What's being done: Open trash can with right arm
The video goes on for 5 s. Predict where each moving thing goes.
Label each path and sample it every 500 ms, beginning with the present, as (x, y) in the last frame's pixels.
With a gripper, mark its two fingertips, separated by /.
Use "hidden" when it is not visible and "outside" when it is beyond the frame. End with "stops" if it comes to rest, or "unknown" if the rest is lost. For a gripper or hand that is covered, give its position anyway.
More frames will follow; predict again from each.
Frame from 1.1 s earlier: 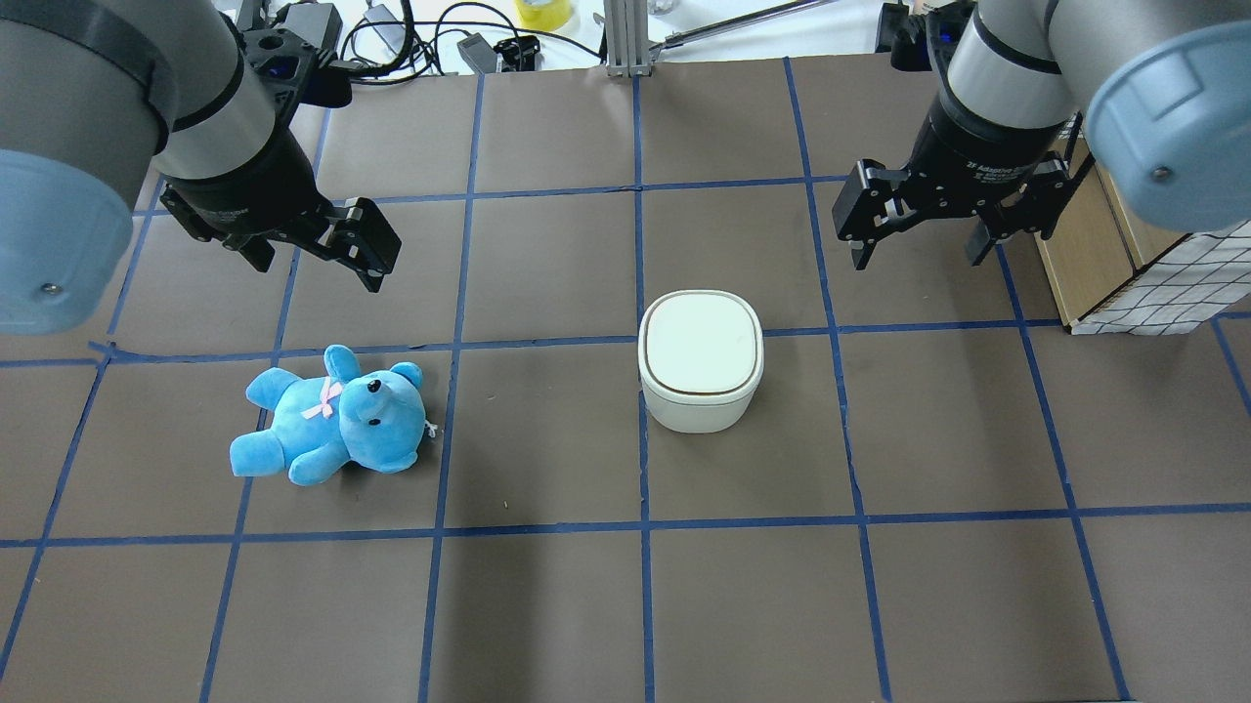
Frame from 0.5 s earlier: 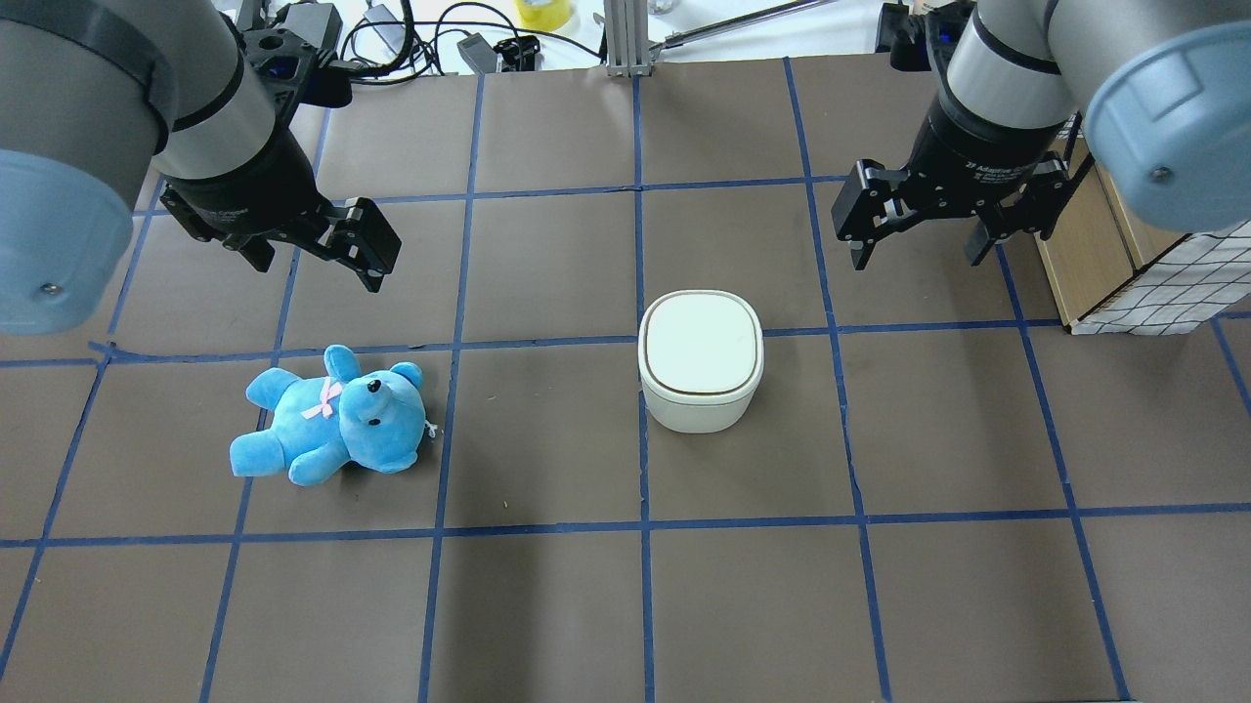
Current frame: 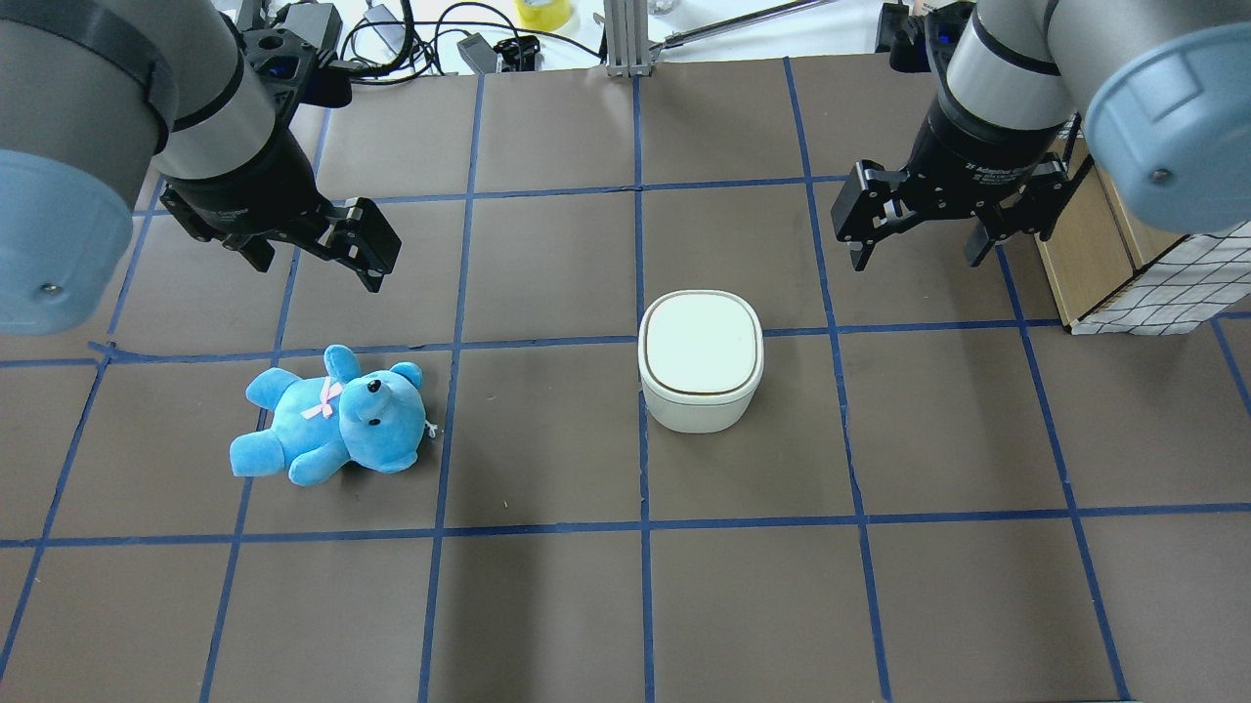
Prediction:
robot's right gripper: (861, 263)/(967, 260) (861, 263)/(967, 260) (862, 264)/(967, 261) (859, 264)/(965, 260) (856, 267)/(961, 264) (848, 272)/(945, 278) (838, 280)/(882, 282) (808, 299)/(808, 299) (768, 320)/(769, 320) (754, 328)/(754, 328) (752, 341)/(752, 341)

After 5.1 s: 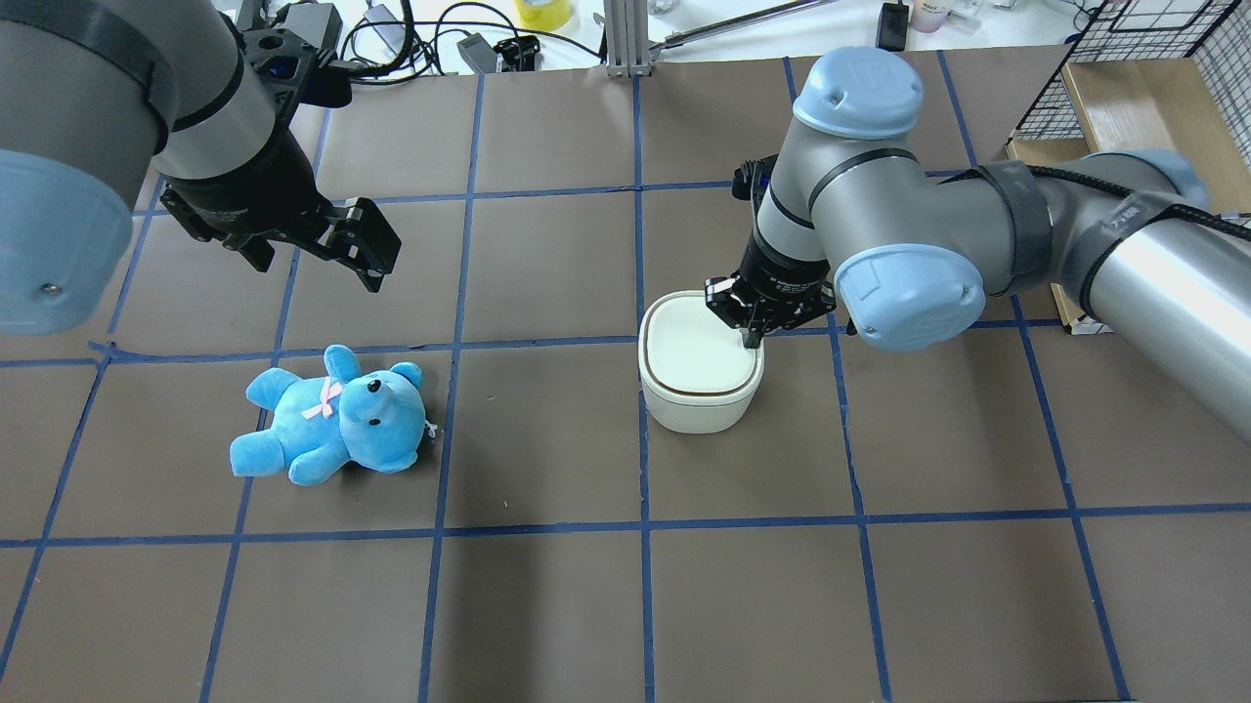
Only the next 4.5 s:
robot's right gripper: (752, 342)/(752, 342) (749, 332)/(751, 332) (734, 301)/(769, 302) (758, 259)/(848, 260) (823, 251)/(925, 252) (844, 261)/(950, 263) stops

